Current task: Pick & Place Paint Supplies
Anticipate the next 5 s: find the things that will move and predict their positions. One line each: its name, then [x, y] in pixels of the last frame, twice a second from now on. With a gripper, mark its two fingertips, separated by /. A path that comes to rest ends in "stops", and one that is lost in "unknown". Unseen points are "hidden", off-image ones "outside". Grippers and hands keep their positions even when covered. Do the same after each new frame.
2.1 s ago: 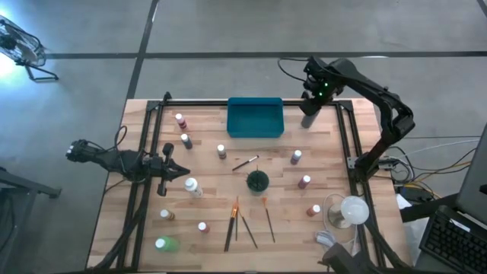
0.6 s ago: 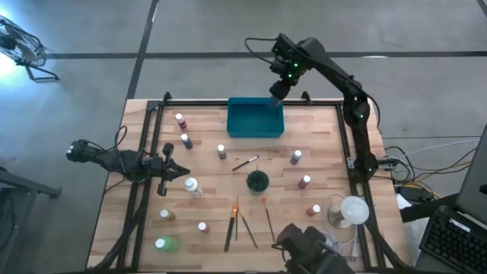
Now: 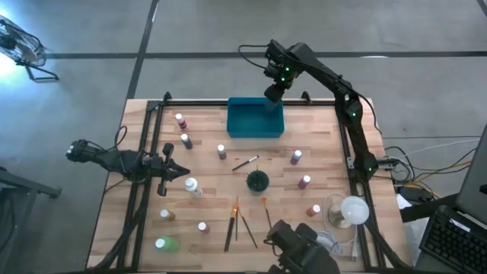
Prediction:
robot's right gripper: [275, 96]/[278, 93] [276, 99]/[278, 96] [275, 100]/[279, 96] [276, 99]/[280, 95] [280, 97]/[286, 89] [285, 91]/[291, 83] [292, 95]/[296, 88] [295, 94]/[297, 90] [294, 93]/[295, 91] [294, 99]/[295, 98] [303, 97]/[303, 97]

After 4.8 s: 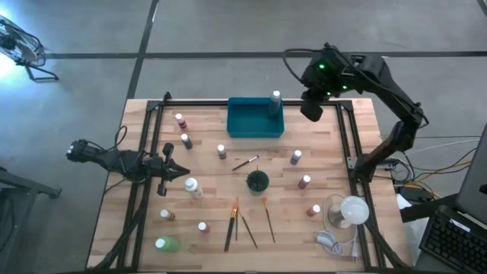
robot's left gripper: [190, 172]/[190, 174] [190, 172]/[190, 174] [190, 172]/[190, 174] [186, 184]/[185, 185] [183, 189]/[182, 190] [183, 189]/[183, 190] [189, 174]/[188, 175] [189, 171]/[188, 172] [180, 160]/[179, 164] stops
robot's right gripper: [302, 98]/[302, 98] [296, 91]/[296, 91] [305, 99]/[305, 99] [322, 103]/[322, 103] [327, 109]/[327, 109] [334, 113]/[334, 113] [331, 115]/[331, 115] [330, 115]/[330, 115] [329, 116]/[329, 116] [316, 126]/[316, 126] [315, 130]/[316, 130]

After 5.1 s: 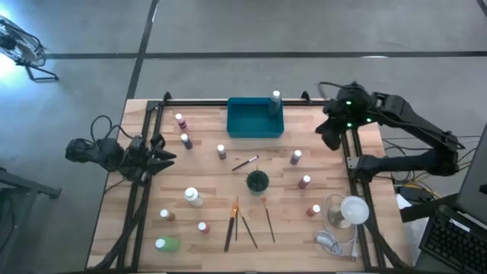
robot's right gripper: [315, 132]/[316, 130] [303, 141]/[305, 136] [297, 151]/[300, 144] [296, 153]/[301, 145] [297, 157]/[301, 150] [294, 160]/[298, 154] [293, 159]/[297, 152] [293, 157]/[297, 151] [293, 157]/[296, 152] [294, 156]/[296, 152] [292, 152]/[295, 148]

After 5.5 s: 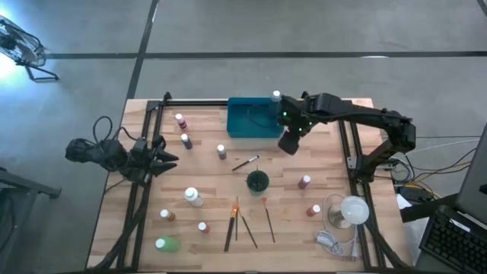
robot's right gripper: [286, 139]/[288, 135] [277, 124]/[279, 120] [265, 111]/[267, 107] [269, 109]/[271, 105] [271, 116]/[273, 112] [274, 116]/[277, 112] [275, 113]/[278, 110] [278, 113]/[281, 110] [276, 114]/[282, 108] [280, 107]/[285, 101] [283, 106]/[288, 99]

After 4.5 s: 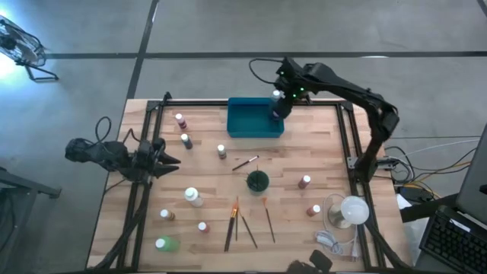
large white paint bottle: [193, 197] [193, 197] [193, 197] [193, 197] [193, 197] [193, 197] [194, 197] [196, 196] [197, 194] [198, 190] [199, 186]
robot's left gripper: [182, 163]/[181, 169] [180, 169]/[180, 174] [179, 185]/[178, 196] [176, 186]/[176, 198] [176, 184]/[176, 197] [183, 190]/[182, 203] [189, 193]/[186, 206] [191, 188]/[190, 202] [194, 187]/[192, 203] [196, 184]/[195, 200] [199, 176]/[201, 193]

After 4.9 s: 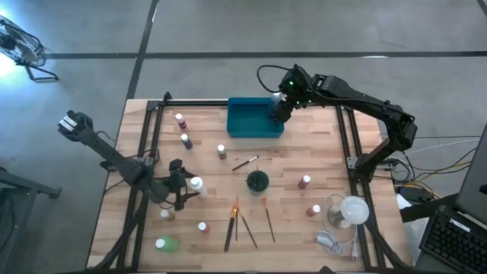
large white paint bottle: [199, 187] [199, 184] [198, 184] [199, 180] [206, 168] [212, 155] [221, 141] [239, 121] [256, 101] stops
robot's left gripper: [198, 178]/[200, 194] [201, 175]/[203, 191] [201, 174]/[204, 190] [202, 177]/[204, 187] [205, 178]/[207, 188] [211, 164]/[214, 175] [224, 130]/[227, 140] [245, 111]/[247, 120] [259, 93]/[261, 101] stops
robot's right gripper: [278, 107]/[285, 100] [278, 107]/[285, 100] [278, 107]/[285, 100] [278, 107]/[285, 100] [282, 105]/[288, 99] [291, 104]/[299, 99] [303, 97]/[310, 93] [310, 92]/[318, 88] stops

